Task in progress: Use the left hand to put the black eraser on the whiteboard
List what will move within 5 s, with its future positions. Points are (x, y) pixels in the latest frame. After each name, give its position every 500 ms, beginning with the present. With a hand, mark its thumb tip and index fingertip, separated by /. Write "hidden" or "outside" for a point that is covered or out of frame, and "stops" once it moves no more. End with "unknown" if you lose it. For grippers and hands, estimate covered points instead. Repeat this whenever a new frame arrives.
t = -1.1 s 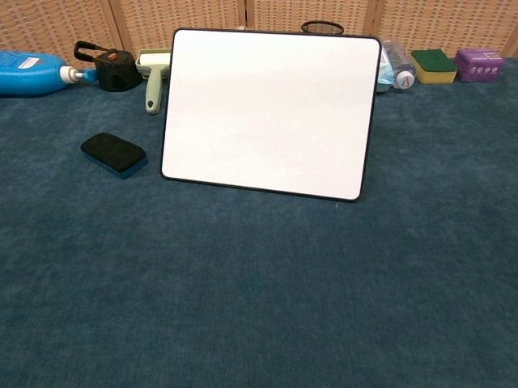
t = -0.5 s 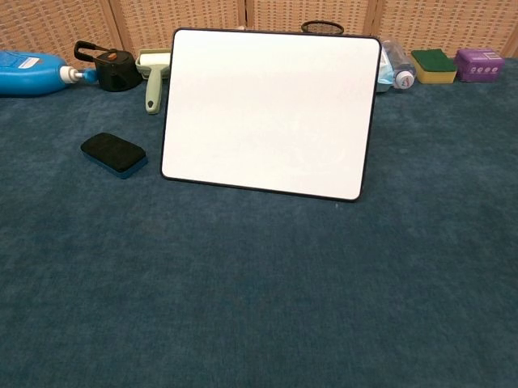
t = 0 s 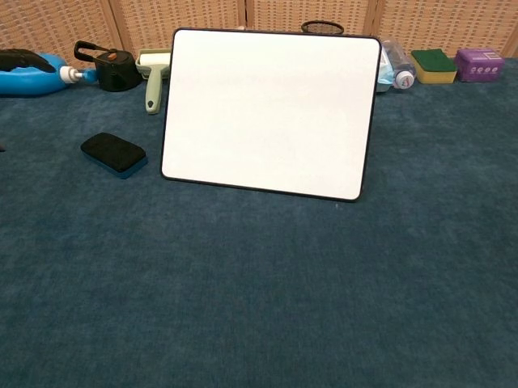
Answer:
black eraser with blue base: (114, 154) (114, 154) (114, 154) (121, 151) (109, 135) (137, 110) (234, 99) (248, 98) (243, 100) stops
silver five-fingered robot hand: (4, 150)/(55, 70) (68, 167)/(120, 100) (101, 179)/(144, 135) (121, 171)/(141, 138) (105, 160)/(130, 127) (133, 138)/(160, 100) (227, 126)/(255, 89) (240, 123)/(268, 86) (233, 117)/(285, 55) (206, 94)/(263, 14) outside

